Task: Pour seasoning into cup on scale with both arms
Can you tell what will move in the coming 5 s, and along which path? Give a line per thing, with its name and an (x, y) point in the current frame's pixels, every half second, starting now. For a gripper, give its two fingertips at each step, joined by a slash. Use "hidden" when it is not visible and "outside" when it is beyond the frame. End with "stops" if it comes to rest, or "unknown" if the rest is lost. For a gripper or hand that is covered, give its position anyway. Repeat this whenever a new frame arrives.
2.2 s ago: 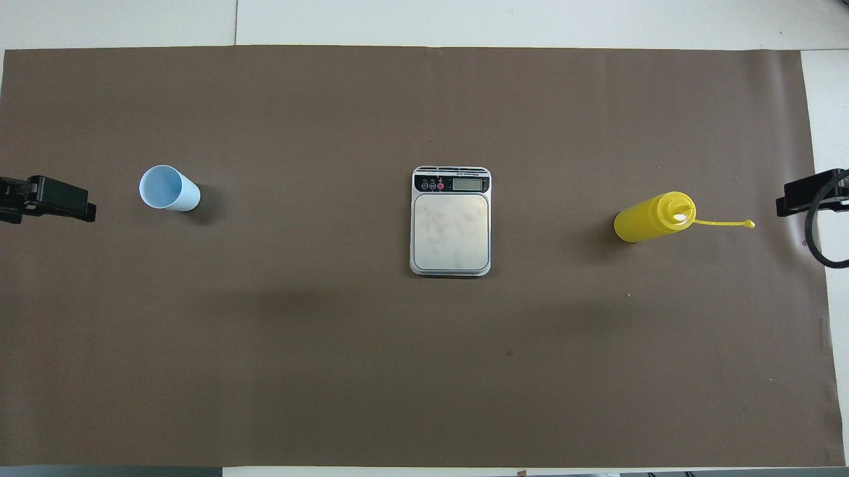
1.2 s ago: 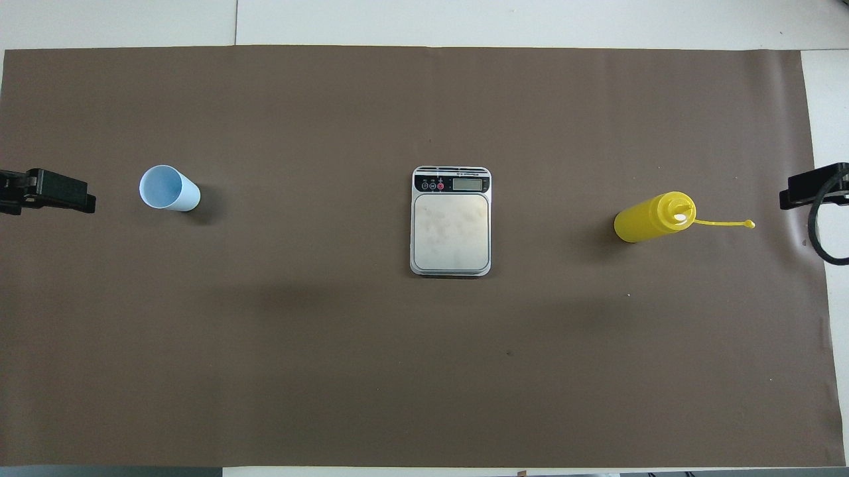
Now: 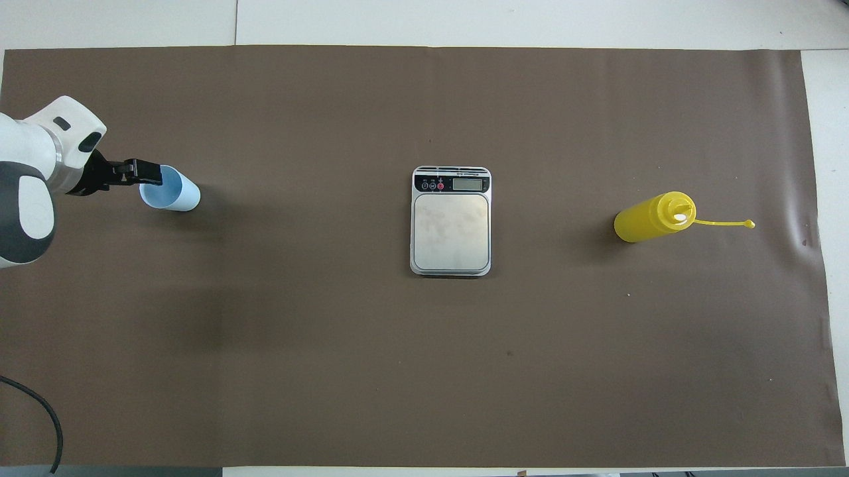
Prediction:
light blue cup: (170, 188) (170, 188) (177, 187) (216, 187) (341, 194) (422, 212) (448, 216) stops
yellow squeeze bottle: (654, 217) (654, 217) (654, 217) (654, 217) (654, 217) (654, 217) (654, 217) (654, 217) (650, 214) (634, 189) (599, 172)
robot's left gripper: (152, 176)/(102, 181) (161, 190)/(130, 194) (151, 191)/(149, 191) (204, 183)/(202, 184) (321, 197)/(319, 198) (414, 219)/(412, 220) (431, 220)/(427, 222) (450, 204)/(405, 221) (388, 205)/(335, 222) (276, 185)/(221, 195) (170, 189)/(112, 193)
robot's right gripper: outside (841, 257)/(829, 200) (807, 249)/(795, 198) (760, 249)/(751, 203) (719, 248)/(710, 200) (683, 242)/(679, 194) (661, 241)/(658, 193) (648, 241)/(645, 193) (641, 236)/(639, 204) (628, 207)/(629, 179) (582, 192)/(583, 163)

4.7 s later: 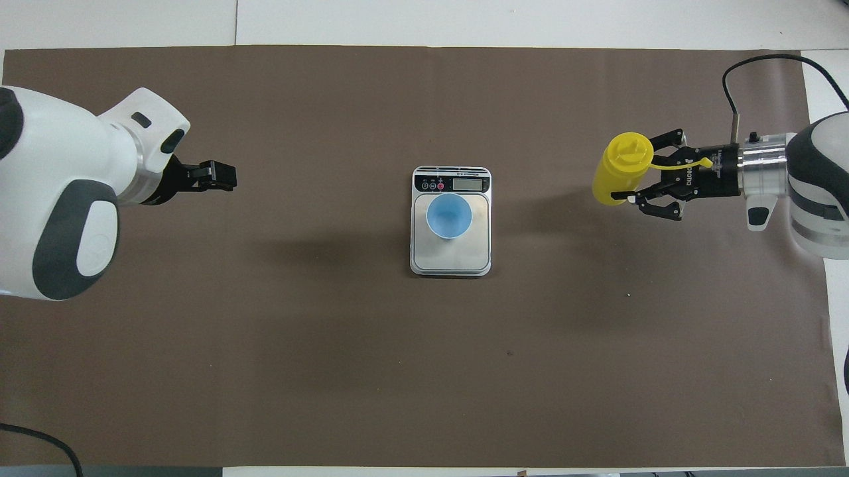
yellow squeeze bottle: (622, 168) (579, 175) (541, 181) (530, 192) (522, 201) (519, 192) (511, 184) (524, 186) (531, 185) (533, 183) (565, 176)
robot's left gripper: (227, 180)/(170, 188) (141, 195)/(81, 198) (98, 191)/(30, 194) (92, 210)/(23, 213) stops
robot's right gripper: (614, 193)/(615, 164) (567, 194)/(568, 165) (551, 203)/(551, 176) (539, 210)/(538, 183) (548, 214)/(545, 187) (546, 205)/(542, 177) (541, 194)/(536, 165) (554, 192)/(546, 164) (557, 195)/(546, 167) (558, 191)/(547, 163) (594, 186)/(585, 156)

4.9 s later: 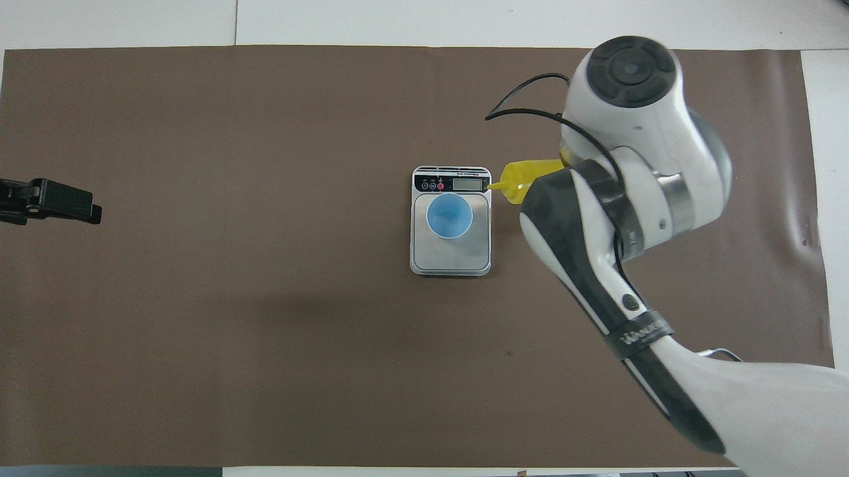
yellow squeeze bottle: (550, 179) (661, 159) (692, 197) (710, 222) (708, 227) stops
robot's right gripper: (582, 189)/(573, 159) (671, 184)/(666, 150) (702, 236)/(705, 206) (693, 243)/(697, 216) (692, 243)/(697, 216) (690, 247)/(694, 221) (688, 249)/(693, 221) (698, 260)/(705, 213) (753, 280)/(756, 229) (828, 254)/(821, 196) (837, 236)/(804, 172)

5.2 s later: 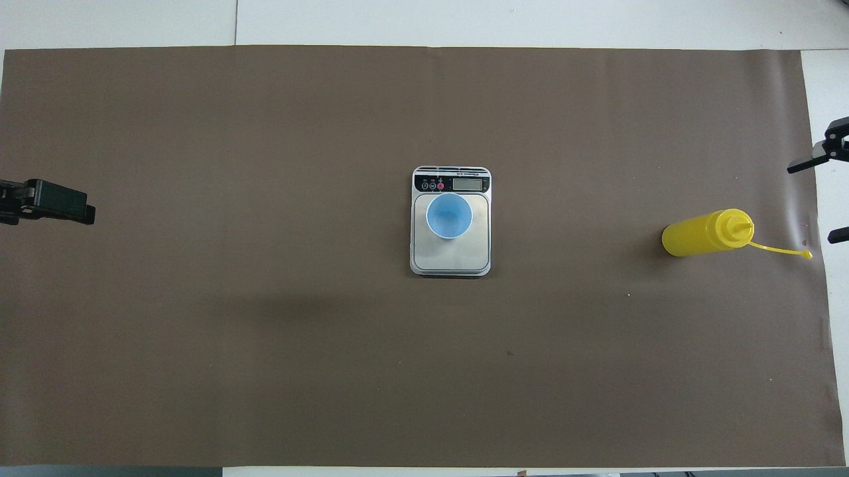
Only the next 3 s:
robot's right gripper: (832, 233)/(794, 169) (816, 231)/(758, 187) (821, 228)/(744, 205) (836, 231)/(758, 215) (834, 226)/(757, 218) (838, 225)/(762, 216) (837, 223)/(763, 213)

